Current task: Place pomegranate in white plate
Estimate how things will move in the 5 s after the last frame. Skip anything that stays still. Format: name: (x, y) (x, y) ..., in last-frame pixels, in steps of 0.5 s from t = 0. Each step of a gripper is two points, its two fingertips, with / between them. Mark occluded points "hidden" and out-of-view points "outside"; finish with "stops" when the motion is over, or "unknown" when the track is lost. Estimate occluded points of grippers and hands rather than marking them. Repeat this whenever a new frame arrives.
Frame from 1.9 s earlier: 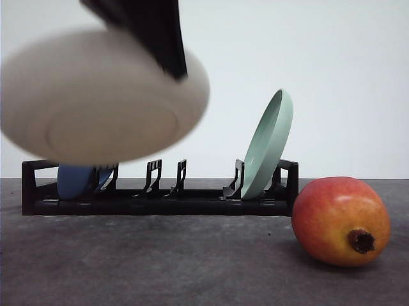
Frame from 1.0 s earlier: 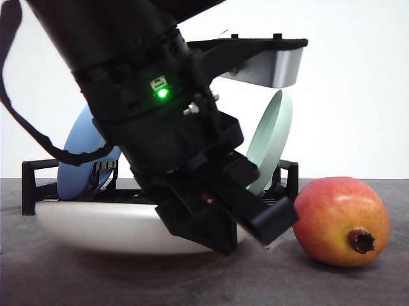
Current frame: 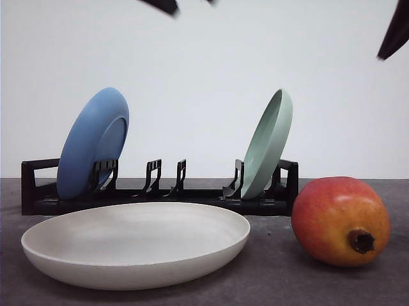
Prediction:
red-orange pomegranate: (341, 221) (341, 221) (341, 221) (281, 193) (222, 164) (163, 145) (153, 191) (153, 210) (144, 211) stops
right gripper: (380, 59)/(408, 96) (321, 147)/(397, 182) (295, 215)/(385, 238) (239, 186)/(322, 210) (183, 157)/(258, 181) (127, 137)/(196, 161) (112, 189)/(189, 202) (111, 210)/(191, 219) (109, 203)/(188, 223) (155, 98)/(223, 128) (249, 0)/(292, 36)

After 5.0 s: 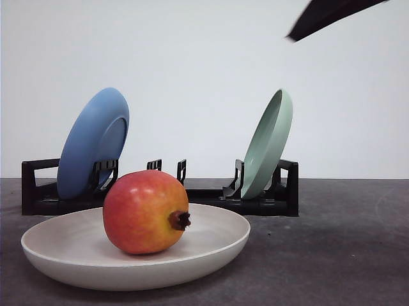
right gripper: (246, 0)/(289, 38) (281, 0)/(320, 7) outside outside outside outside outside outside outside outside outside

